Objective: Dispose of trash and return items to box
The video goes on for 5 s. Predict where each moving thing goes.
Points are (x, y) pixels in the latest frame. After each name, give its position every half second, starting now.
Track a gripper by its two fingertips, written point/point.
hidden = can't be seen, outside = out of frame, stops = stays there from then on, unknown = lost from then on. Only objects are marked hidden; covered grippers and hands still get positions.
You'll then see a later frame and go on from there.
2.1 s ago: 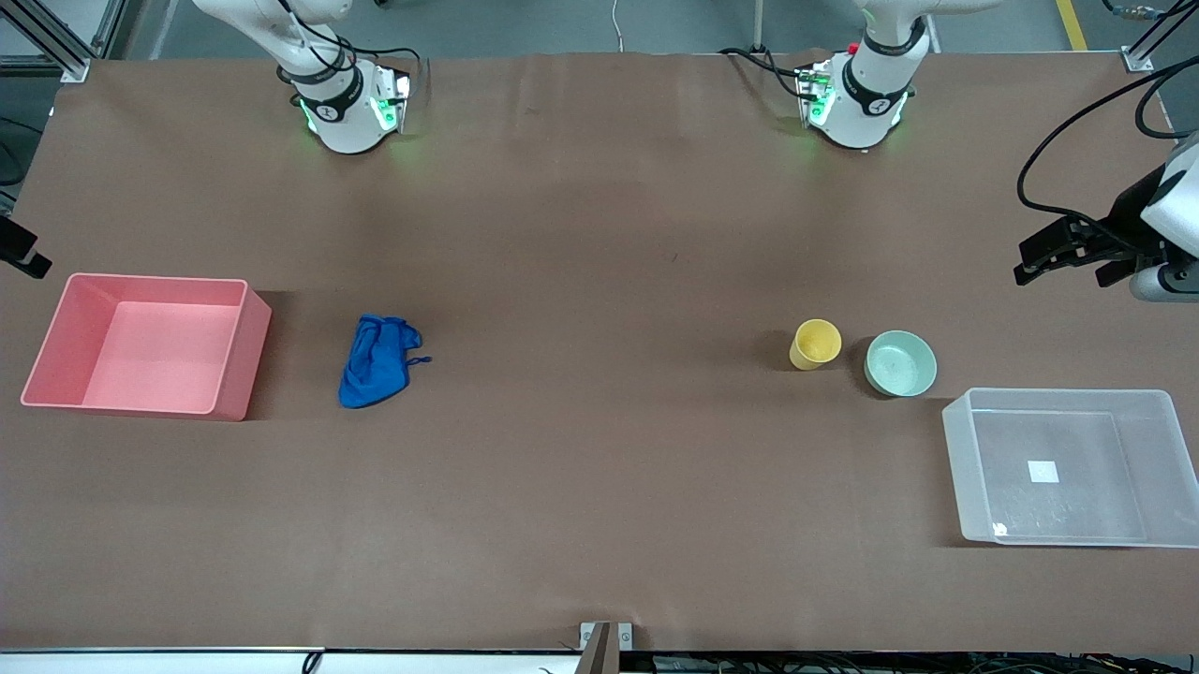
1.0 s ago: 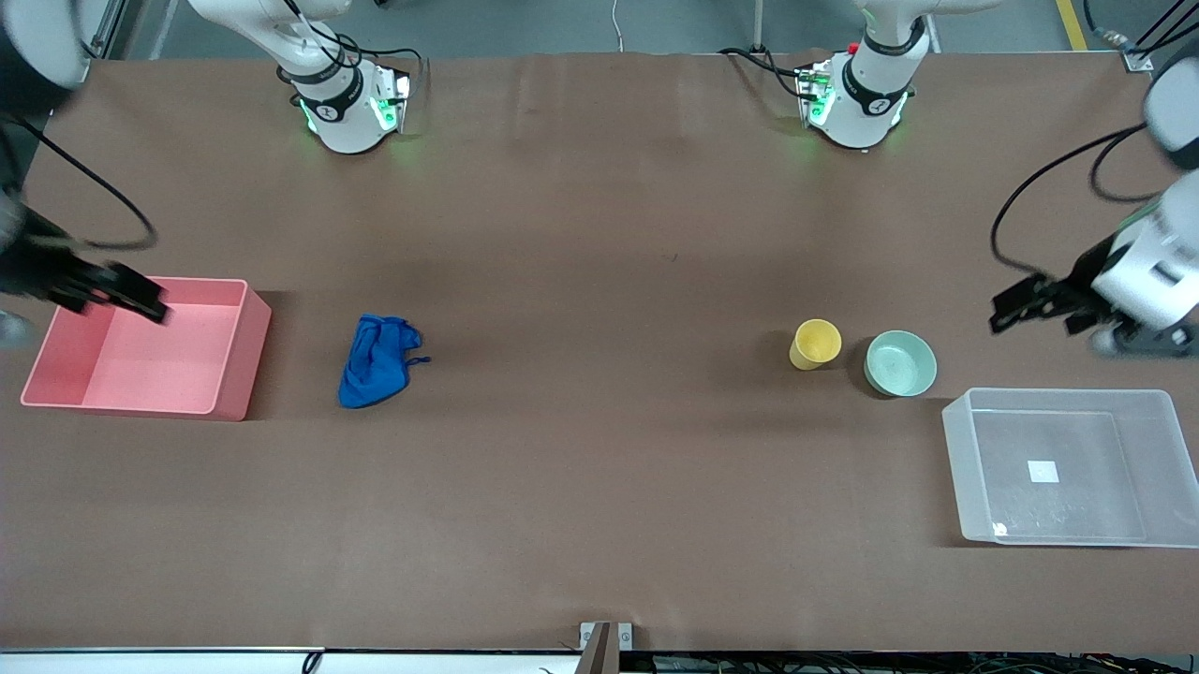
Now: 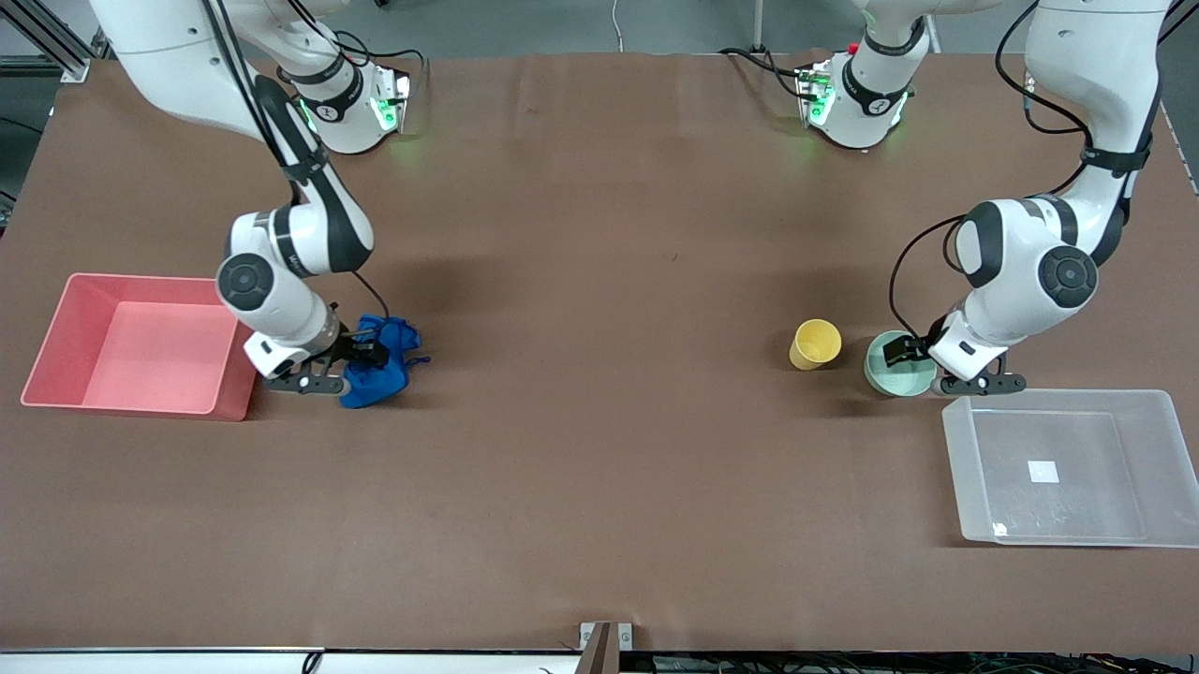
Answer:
blue cloth: (378, 361) (378, 361) (356, 353) (236, 344) (142, 352) (159, 367) (182, 374) stops
mint green bowl: (899, 363) (899, 363) (895, 364) (888, 362) (903, 372) (965, 403) (1024, 434) (1055, 458) (1041, 463) stops
robot's left gripper: (890, 363)/(937, 361) (890, 360)/(936, 357) (891, 360)/(928, 357) (905, 362)/(909, 361) (920, 374)/(923, 374) (990, 405)/(993, 406) (1070, 446)/(1073, 446) (1091, 467)/(1093, 467) (1070, 466)/(1075, 466) (1074, 473)/(1118, 478) (1010, 431)/(1072, 441)
robot's right gripper: (332, 361)/(379, 364) (356, 361)/(378, 363) (353, 354)/(358, 355) (229, 325)/(236, 326) (75, 344)/(82, 344) (149, 362)/(157, 362) (82, 379)/(131, 377) (16, 298)/(90, 304) outside/(46, 238) outside/(63, 246) outside/(63, 248)

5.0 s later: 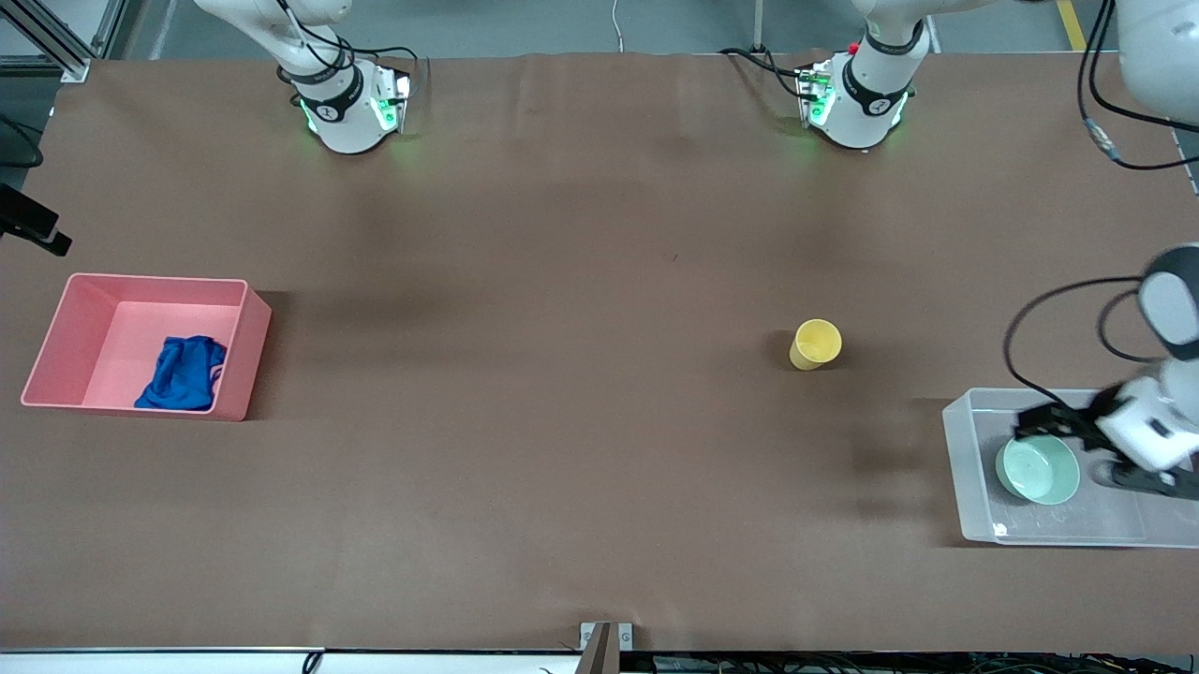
yellow cup: (815, 344) (815, 344) (815, 344) (815, 344) (816, 348) (835, 364) (902, 389) (999, 417) (1064, 440) (1052, 453) (1045, 455)
robot's left gripper: (1018, 436)/(1081, 445) (902, 382)/(957, 387) (832, 361)/(882, 366) (817, 348)/(861, 354) (824, 355)/(834, 357) (839, 369)/(840, 369) (933, 399)/(935, 399) (1052, 433)/(1054, 434) (1087, 451)/(1090, 451) (1067, 461)/(1072, 462) (1070, 467)/(1114, 475)
robot's right gripper: outside/(63, 248) outside/(53, 253) outside/(51, 239) outside/(35, 223) outside/(64, 230) outside/(79, 236) stops

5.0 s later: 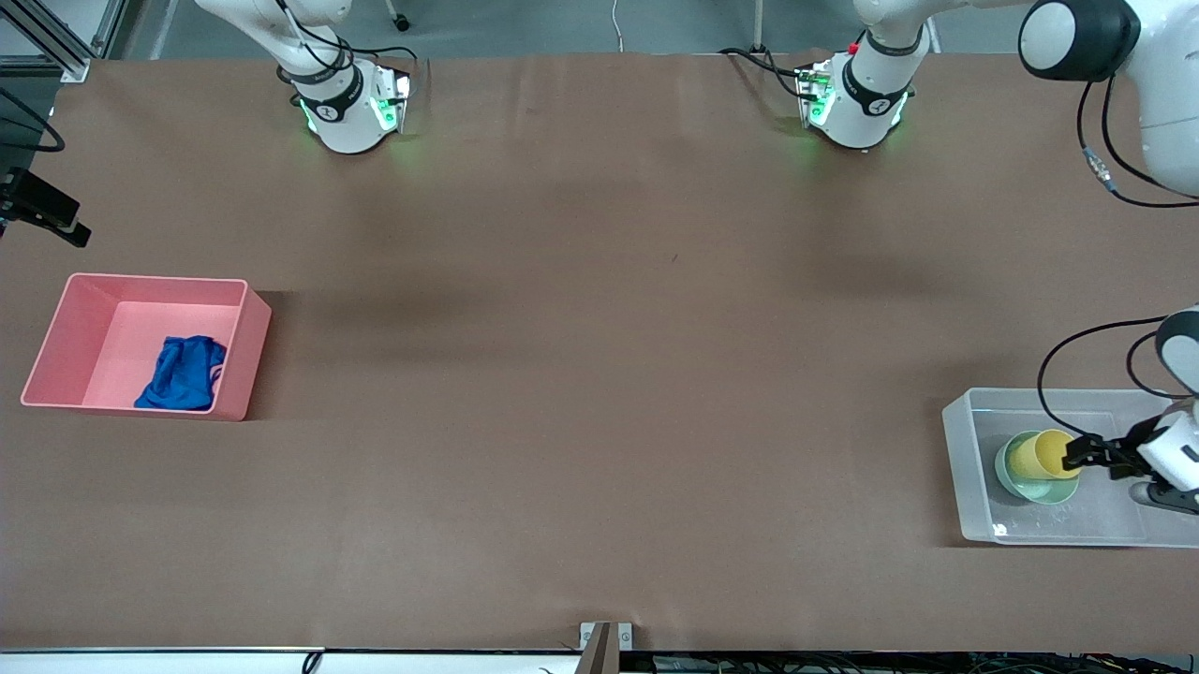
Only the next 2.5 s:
robot's left gripper: (1067, 466)/(1109, 474) (1068, 468)/(1137, 481) (1016, 403)/(1086, 411) (1025, 345)/(1100, 352) (1018, 313)/(1094, 318) (1039, 269)/(1118, 271)

